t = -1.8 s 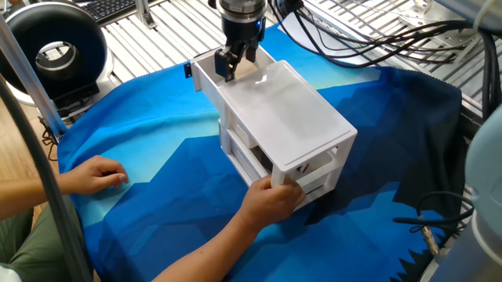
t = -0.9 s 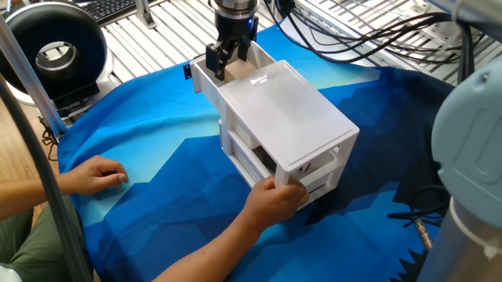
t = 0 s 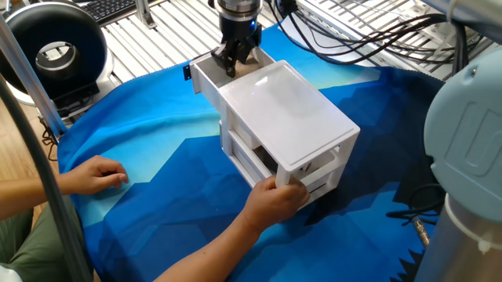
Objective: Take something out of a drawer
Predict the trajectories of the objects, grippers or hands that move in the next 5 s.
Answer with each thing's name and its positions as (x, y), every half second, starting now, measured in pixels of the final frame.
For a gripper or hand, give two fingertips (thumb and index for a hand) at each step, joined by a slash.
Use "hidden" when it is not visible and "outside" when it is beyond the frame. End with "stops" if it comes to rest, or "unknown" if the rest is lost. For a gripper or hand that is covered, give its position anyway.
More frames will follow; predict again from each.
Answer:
hand on the right: (276, 177)/(297, 181) (276, 177)/(297, 181) (276, 177)/(297, 181) (276, 177)/(297, 181) (276, 177)/(297, 181) (276, 177)/(297, 181) (276, 177)/(297, 181) (275, 174)/(297, 178) (275, 170)/(297, 174) (276, 166)/(298, 169) (278, 166)/(300, 168)
gripper: (223, 76)/(236, 66) (215, 75)/(236, 60) (216, 71)/(238, 55) (218, 69)/(241, 54) (218, 69)/(242, 54) (215, 73)/(239, 59) (214, 72)/(238, 59) (213, 69)/(239, 54) (217, 66)/(243, 49) (220, 66)/(246, 49) (215, 68)/(240, 53)

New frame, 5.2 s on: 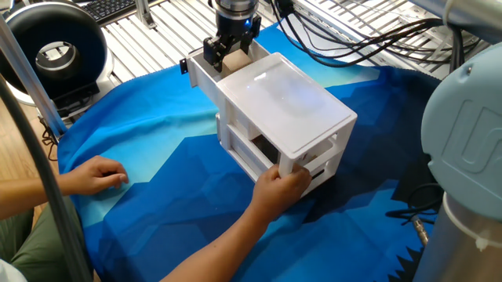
wooden cube: (238, 65) (239, 65) (240, 63) (242, 60) (244, 56) (238, 55) (237, 53) (246, 41) (232, 37) (232, 34) (246, 32)
gripper: (213, 68)/(236, 55) (226, 64)/(228, 63) (227, 63)/(228, 63) (231, 60)/(232, 60) (234, 54)/(234, 53) (223, 50)/(224, 50) (225, 48)/(225, 48) (237, 37)/(237, 36) (219, 29)/(219, 28) (218, 28)/(218, 28) (238, 21)/(239, 20)

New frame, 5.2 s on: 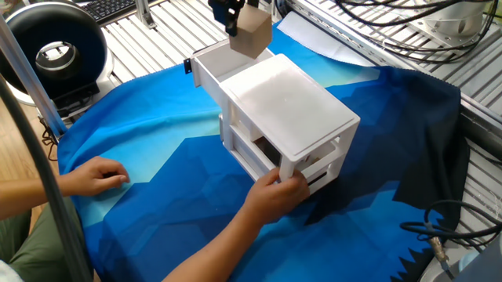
wooden cube: (251, 31) (250, 30) (258, 34) (263, 38) (267, 37) (282, 21) (303, 6) (310, 5) (314, 1) (302, 3) (296, 5)
hand on the right: (278, 170)/(299, 174) (277, 173)/(302, 177) (250, 220)/(263, 217) (245, 232)/(253, 229) (245, 233)/(252, 229) (244, 233)/(251, 229) (239, 229)/(248, 225) (223, 195)/(236, 189) (196, 124)/(213, 114) (207, 174)/(218, 168) (212, 199)/(220, 196)
gripper: (237, 23)/(238, 23) (235, 21)/(236, 21) (244, 27)/(245, 27) (249, 35)/(249, 34) (252, 30)/(253, 30) (276, 6)/(276, 6) (289, 5)/(289, 5) (294, 0)/(295, 0) outside (285, 1)/(285, 1) (284, 2)/(284, 2)

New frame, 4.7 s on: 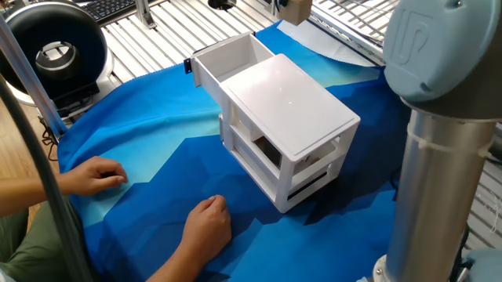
wooden cube: (296, 5) (296, 5) (295, 6) (294, 8) (290, 12) (282, 23) (273, 39) (269, 47) (268, 52) (272, 59) (275, 67)
gripper: (284, 2)/(284, 2) (285, 1)/(285, 0) outside outside (276, 5)/(276, 4) (270, 14)/(271, 14) (260, 30)/(260, 29) (255, 38)/(256, 37) (254, 41)/(255, 41) (259, 48)/(259, 48) (261, 55)/(261, 55)

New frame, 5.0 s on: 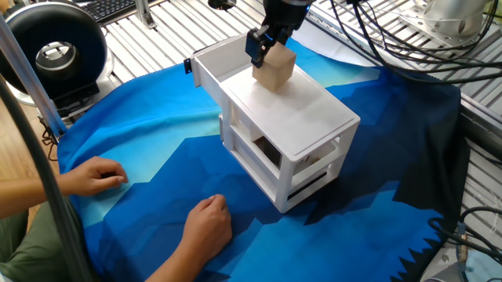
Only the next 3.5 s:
hand on the left: (123, 179)/(127, 181) (123, 179)/(127, 181) (123, 179)/(127, 181) (123, 179)/(127, 181) (124, 179)/(128, 181) (123, 179)/(127, 182) (118, 182)/(122, 185) (85, 169)/(91, 164)
hand on the right: (212, 199)/(220, 196) (212, 199)/(220, 196) (212, 199)/(220, 196) (212, 199)/(220, 196) (212, 198)/(220, 195) (212, 198)/(220, 195) (175, 198)/(184, 194) (159, 209)/(169, 204)
gripper: (261, 56)/(261, 56) (255, 67)/(272, 54) (252, 72)/(276, 48) (253, 72)/(275, 47) (277, 34)/(278, 33) (275, 2)/(276, 1) outside outside

